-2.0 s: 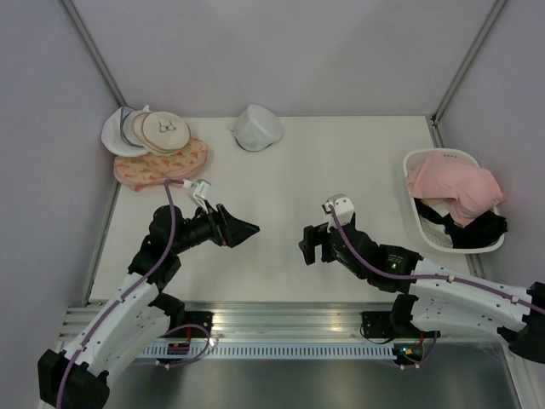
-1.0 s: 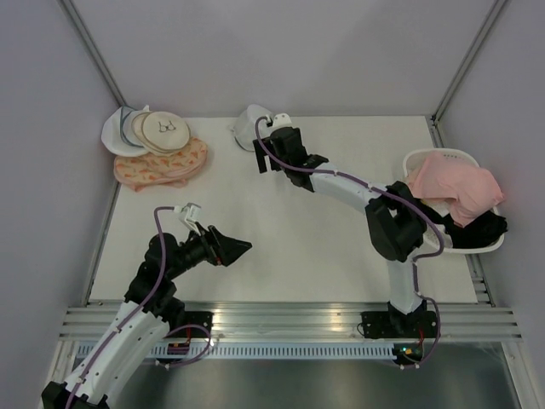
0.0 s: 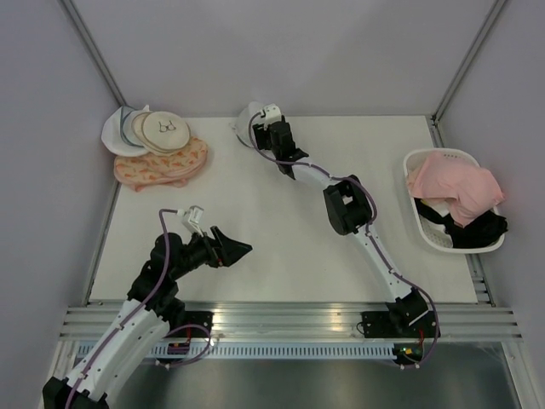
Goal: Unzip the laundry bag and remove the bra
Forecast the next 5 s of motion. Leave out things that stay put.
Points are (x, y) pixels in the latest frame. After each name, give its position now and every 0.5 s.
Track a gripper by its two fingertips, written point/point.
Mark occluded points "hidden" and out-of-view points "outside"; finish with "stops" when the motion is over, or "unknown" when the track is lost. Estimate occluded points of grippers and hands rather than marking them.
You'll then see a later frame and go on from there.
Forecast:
white mesh laundry bag: (256, 125) (262, 125) (268, 172) (277, 216) (281, 245) (282, 261) (281, 271) (279, 272) (278, 270) (288, 245) (282, 238)
robot's left gripper: (235, 246)/(250, 246) (234, 245)/(249, 245) (231, 239)/(246, 239) (232, 221)/(247, 230) (247, 213)/(259, 232) (280, 231)/(290, 257) (291, 239)/(302, 269) (290, 252)/(293, 265) (293, 263)/(293, 263) (292, 223)/(292, 223) (259, 223)/(259, 223)
robot's right gripper: (260, 135)/(275, 129) (283, 130)/(283, 130) (286, 181)/(286, 181) (300, 218)/(300, 218) (303, 247)/(303, 247) (300, 257)/(300, 257) (298, 265)/(298, 265) (299, 266)/(299, 266) (295, 260)/(309, 252) (327, 219)/(355, 214) (317, 243)/(338, 238)

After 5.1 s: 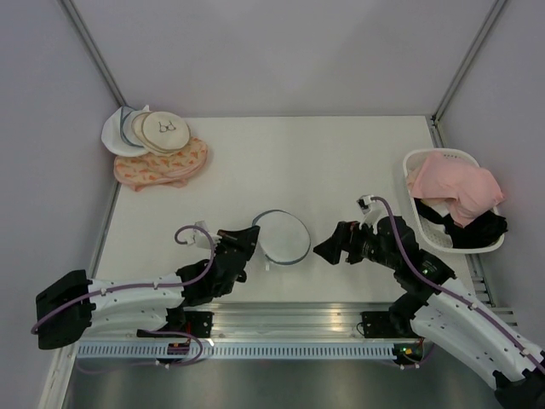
white mesh laundry bag: (281, 238) (279, 237) (284, 237) (288, 240) (290, 246) (290, 258) (287, 252) (281, 237) (292, 213) (287, 219) (282, 225)
robot's left gripper: (257, 226)/(257, 226) (255, 225)/(255, 225) (261, 225)/(261, 225) (261, 236)/(261, 226) (253, 254)/(262, 247) (266, 259)/(278, 255) (285, 259)/(285, 259) (274, 247)/(274, 247) (286, 219)/(286, 219) (281, 230)/(281, 230) (281, 233)/(281, 233)
robot's right gripper: (314, 249)/(334, 244) (306, 254)/(318, 255) (299, 250)/(305, 253) (304, 250)/(304, 250) (307, 254)/(307, 254) (307, 262)/(307, 262) (309, 249)/(309, 249) (317, 240)/(329, 236) (299, 262)/(308, 256) (292, 261)/(300, 255) (291, 256)/(292, 255)

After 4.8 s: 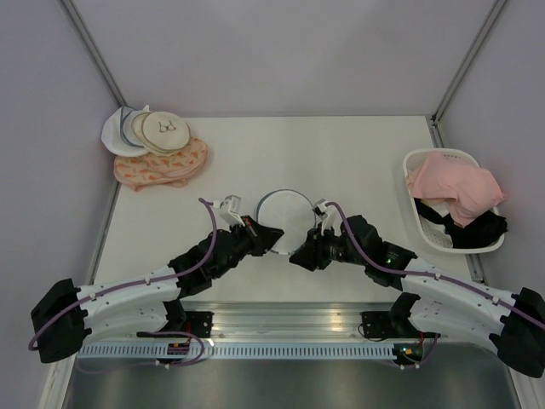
white mesh laundry bag: (285, 222) (275, 229) (279, 242) (294, 249) (297, 250) (293, 249) (281, 250) (276, 246) (274, 246) (276, 249) (278, 252)
robot's left gripper: (282, 230)/(282, 230) (273, 235)/(273, 235) (268, 250)/(268, 250) (290, 261)/(290, 261) (286, 249)/(294, 255) (246, 223)/(270, 227) (244, 256)/(265, 256) (244, 269)/(263, 263) (246, 266)/(260, 253) (265, 256)/(267, 254) (261, 252)/(261, 252)
robot's right gripper: (290, 259)/(295, 255) (297, 253)/(297, 253) (311, 250)/(311, 250) (327, 248)/(327, 248) (330, 246)/(330, 246) (324, 257)/(324, 257) (281, 286)/(281, 286) (270, 280)/(270, 280) (266, 281)/(266, 281) (267, 283)/(267, 283) (288, 276)/(288, 276)

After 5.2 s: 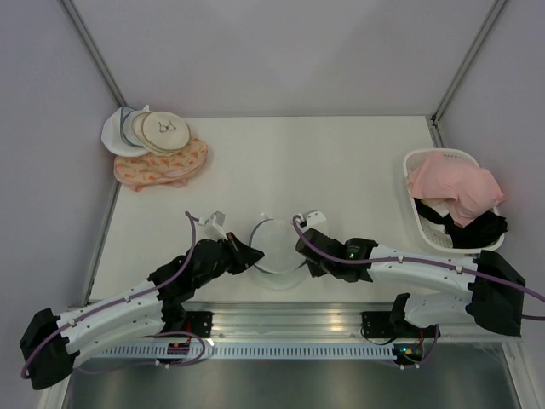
white mesh laundry bag: (278, 253) (292, 235) (290, 224) (291, 232) (289, 234) (291, 233) (287, 234) (295, 236) (298, 236) (299, 232) (292, 234)
robot's left gripper: (262, 253)/(262, 253) (277, 234)/(277, 234) (253, 210)/(275, 206) (259, 250)/(275, 241) (270, 250)/(282, 240) (274, 240)/(274, 240) (269, 240)/(269, 240) (254, 244)/(270, 235) (251, 254)/(269, 244) (283, 237)/(283, 237) (266, 236)/(266, 236)
robot's right gripper: (312, 263)/(312, 263) (323, 241)/(323, 241) (308, 250)/(308, 250) (281, 257)/(281, 257) (279, 264)/(279, 264) (285, 265)/(285, 265) (317, 255)/(317, 255) (330, 246)/(330, 246) (330, 249)/(330, 249) (329, 251)/(329, 251) (319, 241)/(348, 236)

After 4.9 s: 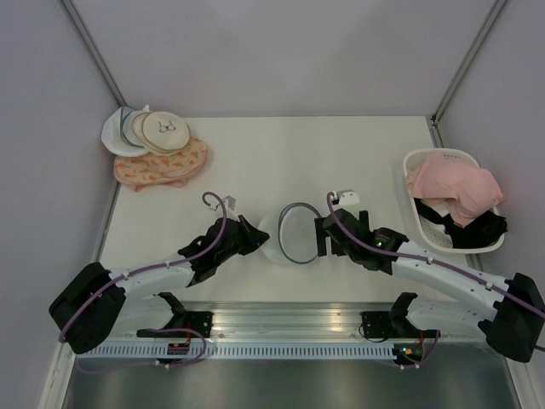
white mesh laundry bag: (292, 233) (288, 238) (285, 241) (289, 248) (290, 252) (291, 254) (291, 255) (291, 258) (281, 269) (273, 280) (273, 275)
pale green bra: hidden hidden hidden (278, 243) (277, 247) (276, 250) (277, 251) (275, 253) (275, 265) (272, 276) (271, 271)
robot's left gripper: (267, 235)/(267, 235) (261, 241)/(261, 241) (260, 240)/(260, 240) (254, 249)/(254, 249) (255, 252)/(255, 252) (256, 252)/(256, 252) (256, 253)/(256, 253) (248, 256)/(264, 249) (247, 255)/(262, 247) (246, 256)/(262, 248) (244, 244)/(259, 236)
robot's right gripper: (321, 242)/(350, 237) (271, 246)/(298, 233) (283, 243)/(312, 235) (326, 235)/(358, 232) (281, 249)/(305, 240) (280, 242)/(297, 236) (284, 243)/(284, 243) (281, 245)/(281, 245) (279, 263)/(279, 263) (279, 271)/(279, 271) (281, 259)/(281, 259)

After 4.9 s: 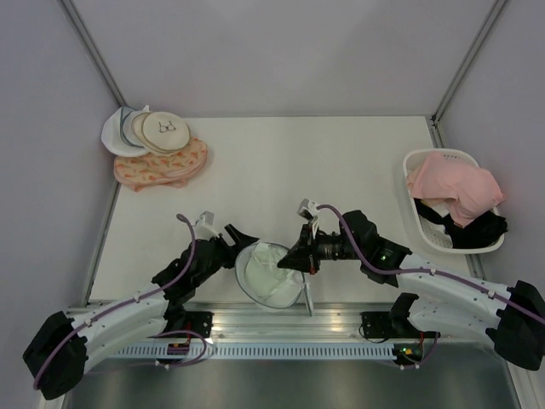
white mesh laundry bag: (272, 276) (284, 266) (290, 262) (290, 262) (290, 264) (290, 262) (288, 255) stops
pale green bra: (270, 273) (282, 260) (287, 254) (287, 254) (286, 254) (294, 241) (344, 192) (427, 162) (444, 146) (445, 134) (448, 173)
robot's left gripper: (246, 248)/(262, 240) (235, 241)/(250, 234) (250, 247)/(269, 245) (263, 249)/(263, 249) stops
robot's right gripper: (278, 263)/(278, 263) (294, 248)/(294, 248) (291, 243)/(291, 243) (289, 244)/(290, 244) (286, 246)/(286, 246) (289, 227)/(289, 227) (367, 160)/(367, 160) (456, 122)/(456, 122) (461, 116)/(461, 116) (489, 87)/(489, 87) (482, 189)/(482, 189)

